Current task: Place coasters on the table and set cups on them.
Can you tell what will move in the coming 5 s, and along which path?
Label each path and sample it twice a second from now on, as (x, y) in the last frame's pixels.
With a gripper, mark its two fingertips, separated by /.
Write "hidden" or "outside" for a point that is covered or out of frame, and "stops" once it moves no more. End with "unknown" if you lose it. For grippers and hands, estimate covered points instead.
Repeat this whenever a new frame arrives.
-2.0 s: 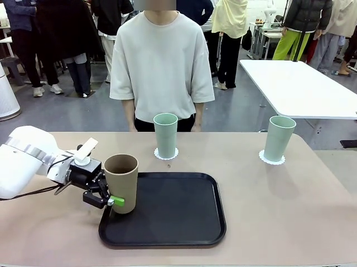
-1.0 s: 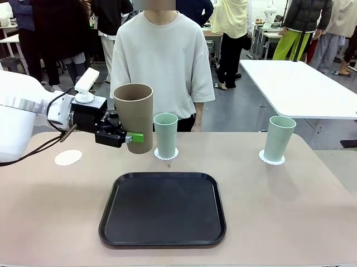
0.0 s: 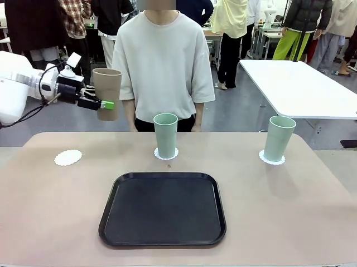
brown cup: (107, 93) (92, 93) (77, 94) (63, 97) (53, 104) (52, 117) (55, 126) (56, 128) (56, 132) (56, 139) (57, 141)
robot's left gripper: (116, 107)/(117, 99) (94, 106)/(100, 99) (94, 108)/(100, 101) (72, 106)/(81, 101) (56, 116)/(68, 108) (55, 133)/(66, 124) (60, 141)/(70, 131) (61, 141)/(71, 132) (60, 144)/(71, 134) (59, 152)/(71, 141) (61, 155)/(73, 144)

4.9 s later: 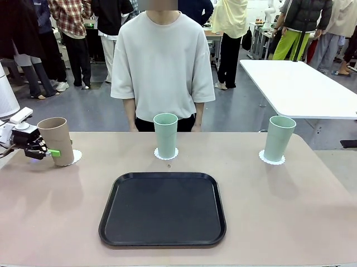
robot's left gripper: (61, 154)/(72, 143) (61, 156)/(74, 143) (59, 156)/(73, 142) (54, 158)/(68, 145) (37, 152)/(53, 138) (12, 141)/(31, 123) (10, 147)/(30, 125) outside/(11, 131) outside/(9, 136) stops

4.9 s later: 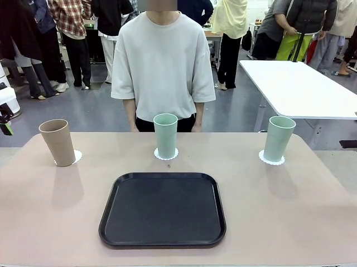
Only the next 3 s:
robot's left gripper: outside/(8, 136) outside/(8, 160) outside/(12, 162) outside/(19, 151) outside/(4, 134) outside outside

